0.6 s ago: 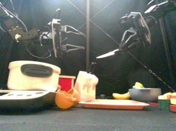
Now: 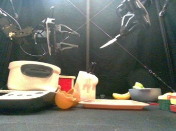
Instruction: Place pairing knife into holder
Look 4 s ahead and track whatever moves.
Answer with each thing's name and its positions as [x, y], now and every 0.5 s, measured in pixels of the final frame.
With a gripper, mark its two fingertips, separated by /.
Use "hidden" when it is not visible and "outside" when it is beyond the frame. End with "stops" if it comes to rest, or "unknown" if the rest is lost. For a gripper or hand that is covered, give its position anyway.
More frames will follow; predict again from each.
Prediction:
paring knife with black handle: [114, 39] [111, 48] [107, 57] [104, 64] [102, 66] [100, 68] [97, 72] [95, 76] [93, 78]
robot's left gripper: [75, 45]/[77, 33] [73, 46]/[75, 34] [68, 48]/[69, 36] [66, 49]/[68, 37] [66, 50]/[67, 38] stops
robot's right gripper: [121, 31]/[124, 35] [115, 36]/[119, 40] [112, 46]/[115, 49] [106, 54]/[110, 56] [103, 56]/[107, 57] [101, 58]/[105, 59] [97, 62]/[101, 63] [94, 62]/[101, 65] [94, 63]/[101, 65]

